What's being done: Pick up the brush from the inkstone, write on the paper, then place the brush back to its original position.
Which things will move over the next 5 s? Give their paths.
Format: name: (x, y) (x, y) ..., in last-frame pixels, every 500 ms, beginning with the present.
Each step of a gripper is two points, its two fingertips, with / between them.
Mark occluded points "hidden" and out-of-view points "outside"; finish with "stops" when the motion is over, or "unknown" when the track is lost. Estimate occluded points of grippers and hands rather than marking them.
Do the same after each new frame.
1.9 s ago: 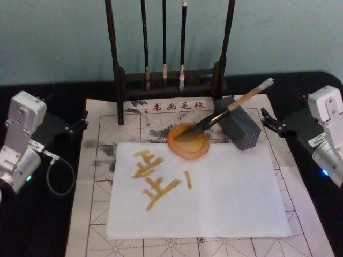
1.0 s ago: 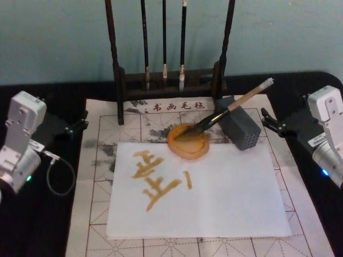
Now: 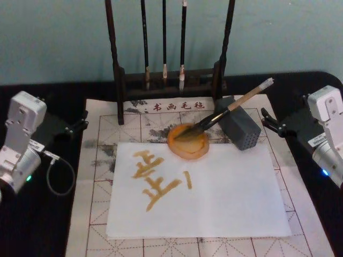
robot's right gripper: (264, 109)/(295, 92) (264, 109)/(295, 92) (263, 109)/(294, 93) (255, 114)/(284, 103) (254, 104)/(279, 105) (250, 95)/(270, 105) (242, 88)/(259, 102) (238, 84)/(255, 99) (239, 81)/(255, 96) (236, 81)/(252, 96) (235, 81)/(251, 96)

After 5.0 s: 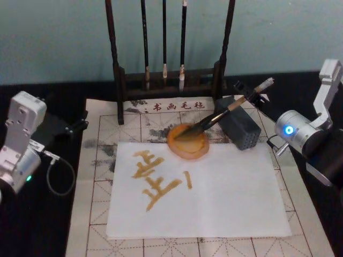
large wooden-handled calligraphy brush: (223, 112) (223, 112) (223, 112) (223, 111) (223, 110) (225, 103) (227, 99) (230, 98) (235, 96) stops
robot's right gripper: (235, 81)/(251, 96) (236, 81)/(250, 95) (240, 85)/(246, 91) (242, 87)/(245, 90) (242, 85)/(245, 88) (241, 74)/(245, 77) (242, 69)/(247, 71) (245, 67)/(249, 69) (249, 66)/(254, 67) (252, 64)/(257, 65) (251, 61)/(256, 62)

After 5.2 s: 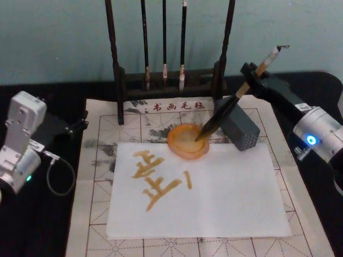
large wooden-handled calligraphy brush: (235, 99) (226, 115) (219, 126) (216, 129) (216, 130) (220, 131) (225, 132) (231, 133) (233, 135) (235, 138) (237, 143)
robot's right gripper: (246, 65)/(251, 65) (232, 84)/(237, 82) (221, 98)/(226, 95) (217, 99)/(221, 96) (217, 101)/(222, 97) (221, 102)/(226, 99) (226, 103)/(231, 100) (233, 104)/(238, 100) (238, 103)/(243, 100) (237, 109)/(242, 106) (238, 116)/(243, 112)

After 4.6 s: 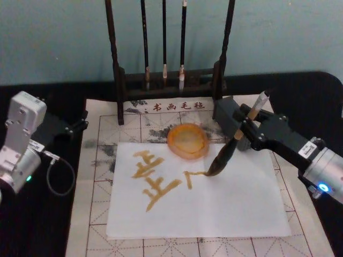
large wooden-handled calligraphy brush: (236, 138) (237, 144) (239, 143) (241, 127) (237, 108) (231, 99) (228, 100) (228, 103) (227, 106) (226, 109) (226, 111)
robot's right gripper: (237, 110)/(242, 107) (238, 118)/(243, 113) (239, 117)/(244, 113) (245, 98)/(250, 94) (246, 72)/(251, 71) (243, 63)/(247, 65) (246, 69)/(249, 73) (247, 80)/(249, 84) (246, 86)/(249, 91) (246, 88)/(249, 93) (245, 91)/(248, 96)

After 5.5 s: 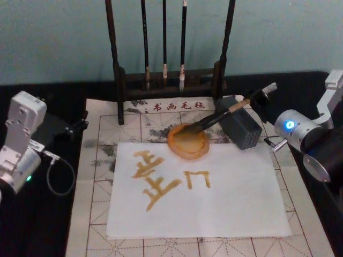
robot's right gripper: (246, 92)/(248, 96) (245, 90)/(249, 97) (242, 84)/(251, 102) (240, 82)/(253, 104) (247, 84)/(260, 105) (257, 93)/(274, 109) (252, 110)/(278, 113) (246, 120)/(277, 114) stops

